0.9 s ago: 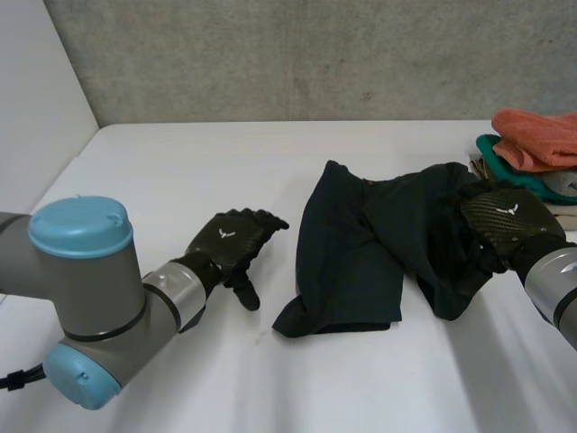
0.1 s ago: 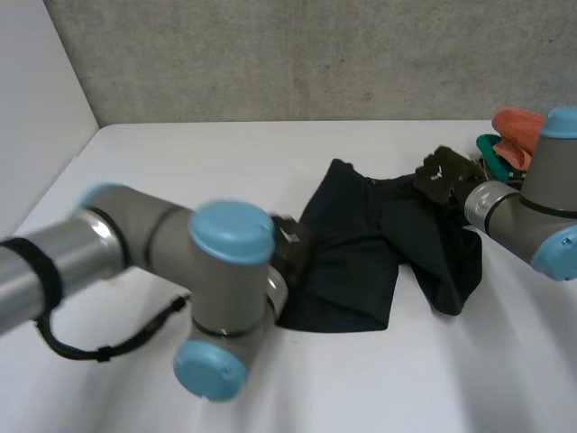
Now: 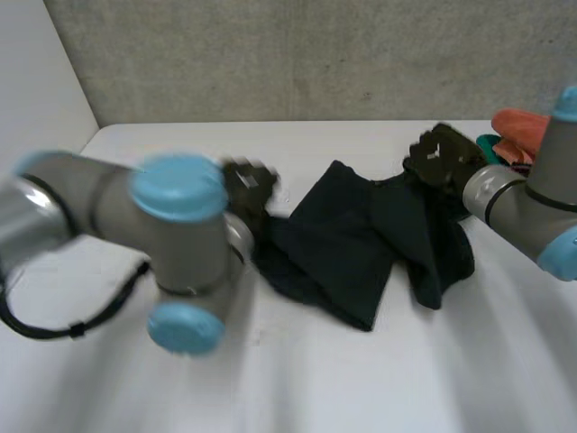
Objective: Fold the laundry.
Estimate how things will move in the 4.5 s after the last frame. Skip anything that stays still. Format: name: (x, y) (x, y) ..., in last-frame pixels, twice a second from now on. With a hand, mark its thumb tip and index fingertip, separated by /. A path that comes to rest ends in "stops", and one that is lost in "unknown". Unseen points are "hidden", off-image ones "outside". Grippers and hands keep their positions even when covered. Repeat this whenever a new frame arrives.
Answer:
dark shorts: (365, 242) (285, 258) (293, 263) (304, 254) (315, 245) (315, 241) (311, 237) (306, 225) (297, 181) (287, 138)
left black five-fingered robot hand: (263, 230)/(274, 191) (196, 172)/(203, 106) (220, 348)/(234, 257) (229, 288)/(239, 228) (238, 228)/(244, 200) (228, 248)/(236, 215) (214, 288)/(225, 241) (197, 294)/(211, 240) (169, 169)/(181, 134) (142, 43)/(152, 27)
right black five-fingered robot hand: (423, 185)/(406, 166) (313, 285)/(291, 205) (446, 300)/(397, 212) (440, 254)/(402, 193) (433, 209)/(408, 174) (428, 223)/(406, 192) (422, 251)/(402, 220) (416, 255)/(398, 224) (407, 166)/(393, 137) (398, 77)/(389, 51)

